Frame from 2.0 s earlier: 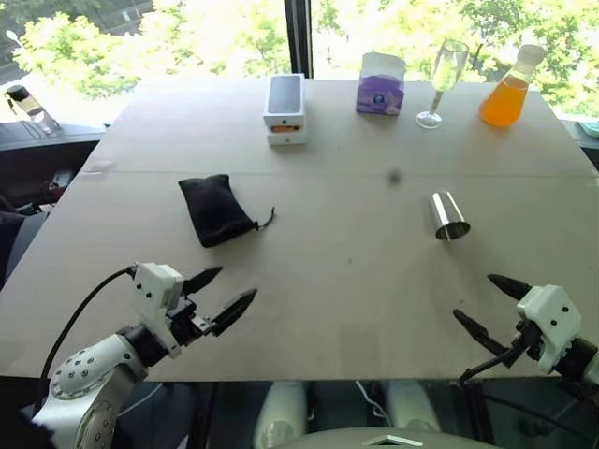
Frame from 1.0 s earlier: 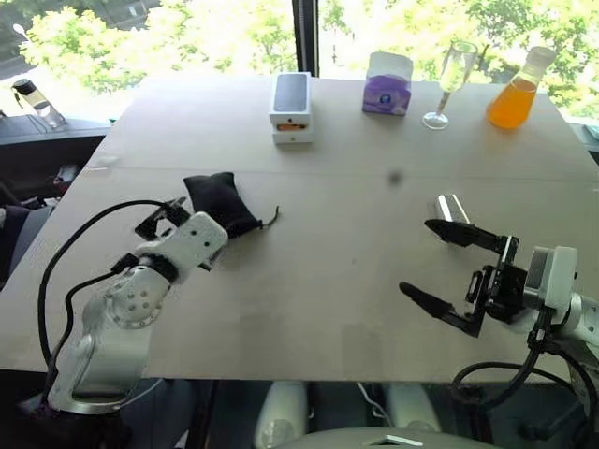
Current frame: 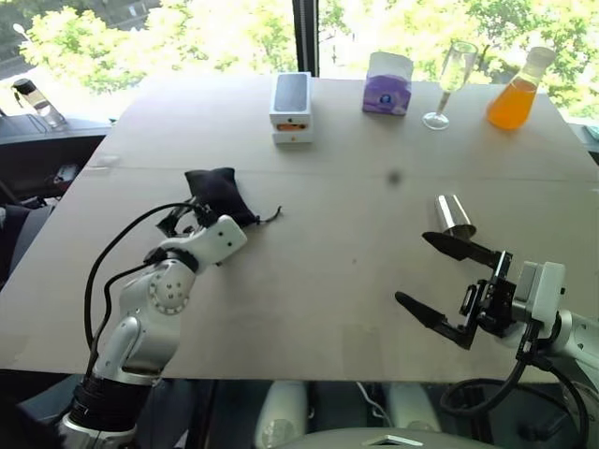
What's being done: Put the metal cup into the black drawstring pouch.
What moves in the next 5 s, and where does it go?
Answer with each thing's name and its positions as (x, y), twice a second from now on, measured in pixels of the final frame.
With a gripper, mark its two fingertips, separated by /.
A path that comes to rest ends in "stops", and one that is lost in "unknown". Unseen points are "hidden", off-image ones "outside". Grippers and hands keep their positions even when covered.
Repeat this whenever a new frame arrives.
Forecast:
black drawstring pouch: (219, 201) (230, 203) (244, 206) (273, 218) (304, 216) (331, 213) (331, 214) (331, 215) (330, 216) (330, 220) (329, 214)
metal cup: (453, 216) (453, 216) (453, 216) (453, 216) (453, 216) (453, 216) (453, 216) (434, 215) (376, 229) (371, 237) (364, 228)
left gripper: (214, 212)/(233, 225) (237, 211)/(249, 219) (259, 209)/(268, 215) (297, 223)/(302, 227) (328, 213)/(333, 217) (357, 207)/(361, 210) (357, 208)/(361, 211) (357, 209)/(361, 213) (356, 213)/(359, 218) (360, 218)/(363, 223) (359, 210)/(363, 216)
right gripper: (422, 235)/(395, 294) (430, 225)/(402, 279) (440, 214)/(410, 260) (457, 207)/(429, 245) (451, 218)/(428, 239) (440, 230)/(421, 229) (443, 217)/(431, 213) (434, 221)/(426, 223) (383, 238)/(378, 244) (374, 247)/(369, 251) (361, 237)/(355, 242)

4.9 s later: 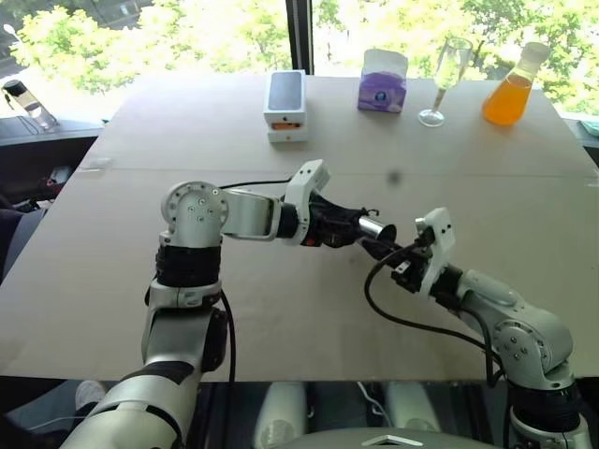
black drawstring pouch: (330, 218) (325, 198) (333, 169) (322, 180) (323, 175) (323, 184) stops
metal cup: (370, 230) (339, 220) (354, 190) (358, 195) (343, 190) hidden hidden hidden hidden hidden hidden
left gripper: (360, 212)/(364, 218) (353, 200)/(357, 206) (358, 196)/(361, 203) (345, 203)/(349, 210) (360, 183)/(365, 190) (359, 194)/(364, 200) (358, 204)/(363, 210) (358, 207)/(363, 212) (357, 205)/(362, 211) (356, 204)/(362, 210) (354, 198)/(360, 205)
right gripper: (367, 238)/(360, 242) (340, 236)/(333, 242) (357, 203)/(350, 209) (369, 194)/(362, 200) (348, 205)/(342, 211) (344, 214)/(337, 221) (339, 224)/(333, 230) (336, 225)/(330, 232) (335, 221)/(330, 228) (335, 217)/(329, 224) (333, 212)/(326, 220)

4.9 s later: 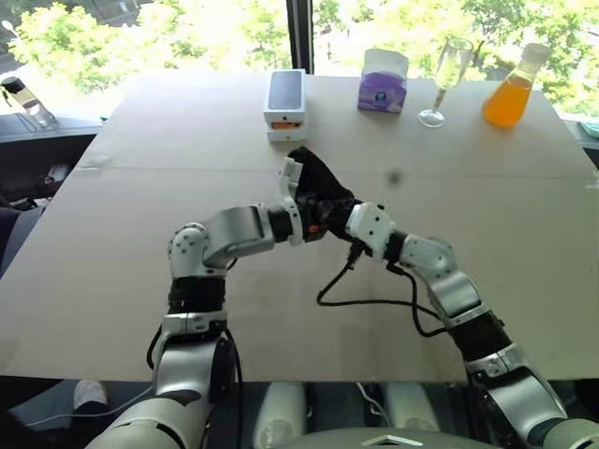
black drawstring pouch: (321, 186) (324, 196) (327, 206) (329, 215) (328, 218) (327, 220) (326, 215) (323, 204) (320, 194) (324, 224) (326, 196)
left gripper: (354, 198)/(359, 205) (355, 198)/(360, 205) (356, 198)/(361, 204) (358, 198)/(362, 204) (356, 199)/(360, 205) (354, 199)/(358, 205) (356, 202)/(360, 208) (354, 203)/(359, 210) (353, 203)/(358, 210) (352, 218)/(355, 224) (349, 214)/(352, 220)
right gripper: (331, 210)/(326, 218) (338, 216)/(330, 229) (344, 221)/(334, 240) (352, 223)/(343, 245) (360, 218)/(350, 238) (368, 214)/(357, 230) (358, 216)/(350, 231) (343, 217)/(337, 227) (332, 216)/(327, 224) (330, 232)/(326, 239) (327, 213)/(322, 220)

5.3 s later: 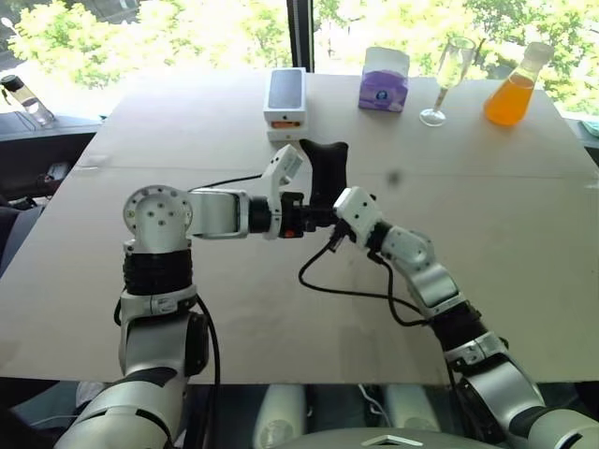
black drawstring pouch: (327, 180) (337, 220) (333, 218) (323, 231) (319, 233) (319, 233) (328, 229) (353, 219) (351, 220) stops
metal cup: hidden hidden (343, 222) (330, 242) (326, 247) (326, 247) (337, 235) (363, 208) hidden hidden hidden
left gripper: (347, 211)/(350, 218) (354, 199)/(358, 206) (346, 200)/(350, 207) (333, 226)/(336, 232) (331, 234)/(334, 240) (330, 234)/(332, 240) (326, 224)/(331, 233) (341, 180)/(359, 197) (350, 174)/(368, 195) (359, 168)/(377, 193) (367, 168)/(380, 187)
right gripper: (325, 201)/(319, 209) (349, 217)/(343, 228) (403, 209)/(390, 228) (386, 216)/(376, 237) (370, 227)/(363, 242) (360, 226)/(357, 233) (368, 204)/(366, 209) (373, 154)/(370, 161) (369, 156)/(367, 163) (365, 157)/(363, 165) (364, 157)/(362, 165)

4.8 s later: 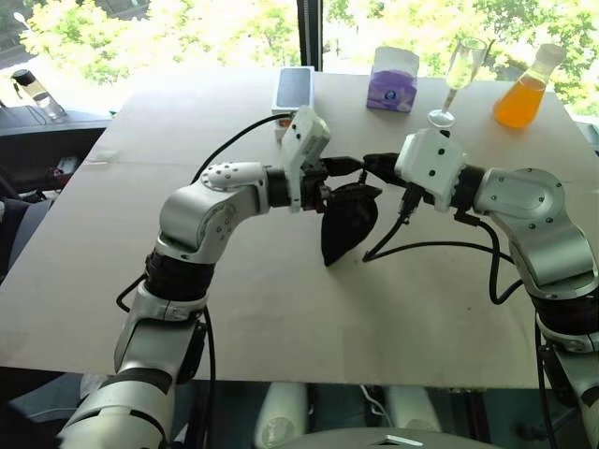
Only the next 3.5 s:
black drawstring pouch: (348, 221) (347, 221) (345, 224) (344, 226) (351, 231) (383, 231) stops
left gripper: (364, 165)/(382, 191) (372, 173)/(376, 181) (365, 182)/(370, 190) (363, 190)/(368, 197) (370, 201)/(377, 214) (410, 187)/(426, 215) (334, 205)/(357, 229) (266, 226)/(295, 248)
right gripper: (364, 157)/(362, 166) (363, 156)/(361, 165) (387, 90)/(383, 96) (406, 121)/(403, 127) (425, 165)/(421, 170) (444, 216)/(437, 221) (497, 235)/(473, 252) (541, 251)/(504, 279)

